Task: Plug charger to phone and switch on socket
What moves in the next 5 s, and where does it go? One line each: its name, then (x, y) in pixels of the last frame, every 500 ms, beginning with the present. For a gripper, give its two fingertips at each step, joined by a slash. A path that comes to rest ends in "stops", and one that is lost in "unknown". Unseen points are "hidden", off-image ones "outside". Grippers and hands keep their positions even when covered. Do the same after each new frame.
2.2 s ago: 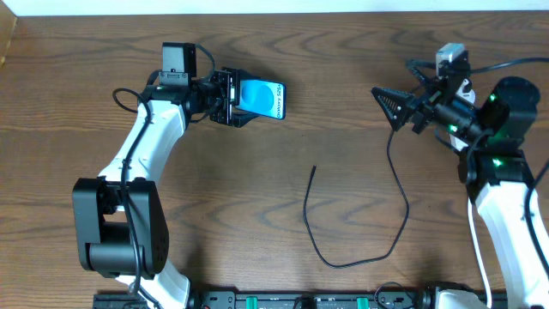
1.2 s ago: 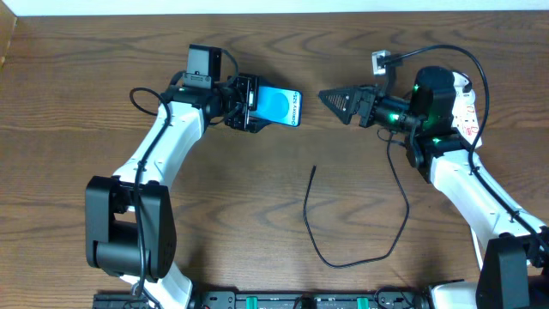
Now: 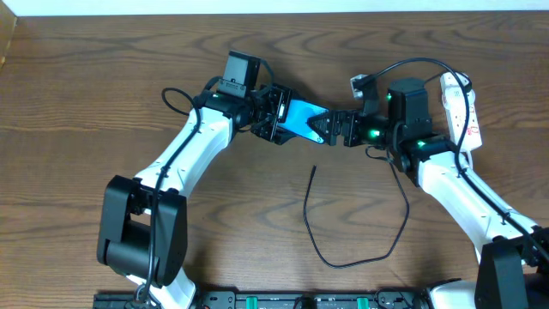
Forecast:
blue-screen Galaxy smartphone: (303, 118) (307, 120) (308, 121) (309, 120) (310, 120) (314, 124) (329, 122) (352, 103) (351, 88) (346, 83) (338, 87)
robot's left gripper: (295, 130)/(303, 101) (301, 131)/(309, 102) (302, 132)/(310, 102) (302, 132)/(310, 102) (306, 132)/(314, 102) (307, 132)/(316, 103) (308, 130)/(317, 98) (310, 117)/(318, 80) (298, 110)/(306, 71) (303, 104)/(311, 65) (302, 99)/(310, 59)
robot's right gripper: (309, 122)/(334, 119) (306, 123)/(331, 120) (309, 122)/(330, 120) (304, 125)/(324, 122) (307, 124)/(323, 122) (314, 123)/(317, 123) (322, 122)/(322, 122) (363, 101)/(363, 101) (357, 80)/(357, 80) (351, 83)/(351, 83) (336, 89)/(336, 89)

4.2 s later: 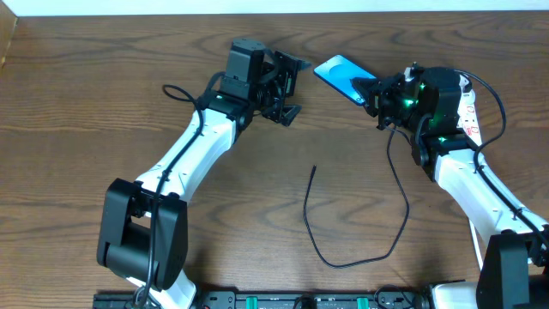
blue-screen Galaxy smartphone: (350, 82) (342, 85) (334, 88) (327, 91) (323, 91) (320, 91) (320, 91) (320, 91) (321, 92) (298, 81) (269, 74)
robot's left gripper: (301, 103)/(309, 64) (302, 101)/(309, 61) (303, 98)/(310, 58) (306, 96)/(314, 56) (308, 95)/(314, 59) (309, 87)/(313, 67) (311, 81)/(313, 75) (312, 80)/(312, 78) (313, 80)/(313, 79) (294, 72)/(295, 71) (243, 59)/(243, 58)
robot's right gripper: (353, 82)/(353, 82) (342, 87)/(342, 87) (333, 89)/(333, 89) (328, 91)/(328, 91) (323, 93)/(323, 93) (321, 93)/(321, 93) (321, 92)/(321, 92) (321, 89)/(321, 95) (321, 78)/(318, 107) (321, 72)/(320, 110) (353, 64)/(355, 94)

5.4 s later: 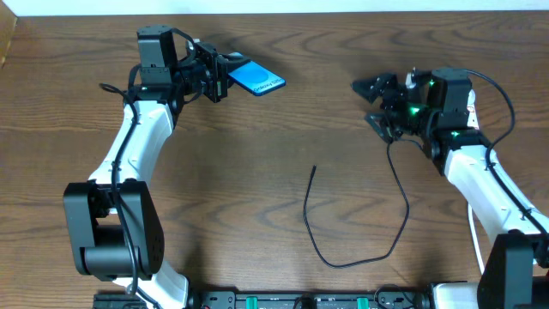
blue-screen Galaxy smartphone: (251, 74) (251, 81) (252, 82) (253, 84) (253, 85) (253, 85) (253, 85) (253, 85) (253, 85) (252, 78) (250, 66)
black charger cable: (376, 185) (376, 185) (376, 185) (376, 185) (376, 185) (376, 185) (376, 185) (375, 185) (374, 184) (370, 174) (364, 159)
robot's left gripper: (247, 61)/(247, 60) (251, 65)/(251, 63) (253, 66)/(253, 64) (254, 67)/(254, 65) (254, 67)/(254, 66) (254, 67)/(254, 66) (254, 67)/(254, 66) (254, 67)/(254, 66) (254, 67)/(254, 66) (254, 67)/(254, 65) (252, 43)/(253, 42)
robot's right gripper: (354, 85)/(366, 115) (336, 120)/(374, 135) (314, 125)/(354, 134) (303, 137)/(341, 143) (295, 147)/(331, 151) (295, 163)/(329, 177) (295, 171)/(322, 183) (301, 173)/(316, 180) (309, 175)/(309, 175) (309, 135)/(309, 135) (305, 100)/(305, 100)

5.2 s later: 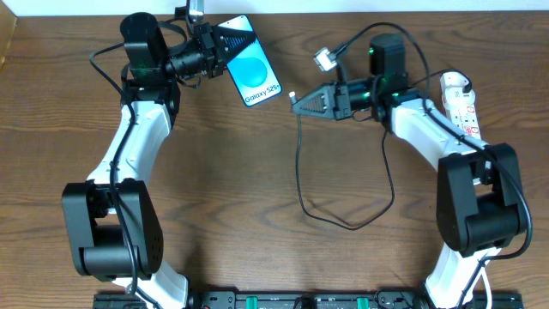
blue-screen Galaxy smartphone: (249, 61) (245, 59) (241, 57) (238, 55) (243, 58) (247, 61) (250, 62) (252, 62) stops
black charger cable: (362, 153) (359, 154) (355, 155) stops
robot's left gripper: (252, 36)/(252, 35) (244, 31)/(244, 30) (238, 29)/(238, 28) (239, 30)/(239, 30) (239, 30)/(239, 30) (252, 35)/(252, 35) (254, 38)/(254, 37) (257, 39)/(257, 38) (261, 38)/(261, 38) stops
robot's right gripper: (293, 109)/(293, 109) (279, 120)/(279, 120) (271, 127)/(271, 127) (270, 123)/(270, 123) (266, 126)/(266, 126) (266, 124)/(266, 124) (272, 119)/(272, 119) stops

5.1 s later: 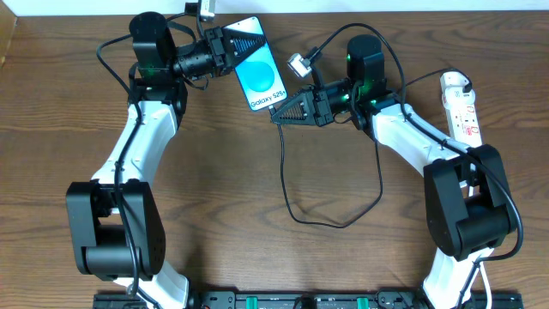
blue-screen Galaxy smartphone: (256, 64) (256, 64) (255, 63) (256, 64) (258, 66) (260, 68) (247, 66) (240, 67) (261, 91) (292, 124) (297, 142)
black charger cable: (352, 154) (352, 154) (351, 153) (351, 153) (351, 154) (351, 155) (347, 153) (345, 152) (353, 165) (366, 183) (371, 191)
robot's left gripper: (263, 40)/(264, 40) (264, 41)/(264, 40) (263, 40)/(264, 40) (263, 40)/(263, 39) (262, 38)/(262, 38) (269, 44)/(269, 44) (260, 43)/(260, 43) (247, 42)/(247, 42) (266, 64)/(266, 64) (305, 107)/(306, 107) (308, 130)/(308, 130)
robot's right gripper: (274, 118)/(274, 118) (274, 118)/(274, 118) (272, 115)/(272, 115) (272, 113)/(272, 113) (271, 110)/(271, 110) (272, 103)/(273, 99) (277, 105)/(276, 99) (309, 86)/(319, 97) (355, 76)/(385, 89) (371, 68)/(406, 82) (371, 72)/(406, 85)

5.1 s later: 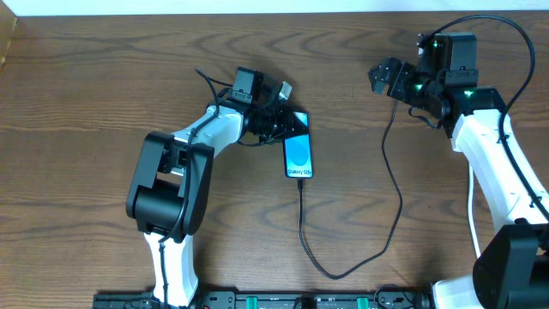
blue-screen Galaxy smartphone: (297, 145) (309, 154) stops
robot's left gripper: (306, 132)/(307, 131) (318, 140)/(319, 140) (315, 140)/(317, 139) (311, 139)/(317, 138) (308, 140)/(320, 137) (301, 140)/(315, 137) (296, 139)/(312, 135) (287, 135)/(316, 128) (206, 108)/(240, 96) (187, 109)/(225, 96) (187, 109)/(225, 96)
robot's right gripper: (371, 73)/(406, 86) (371, 75)/(407, 88) (371, 75)/(406, 88) (371, 75)/(407, 88) (371, 75)/(406, 88) (371, 76)/(406, 89) (371, 77)/(406, 90) (371, 78)/(407, 91) (372, 78)/(408, 91) (372, 79)/(408, 92) (425, 62)/(470, 72)

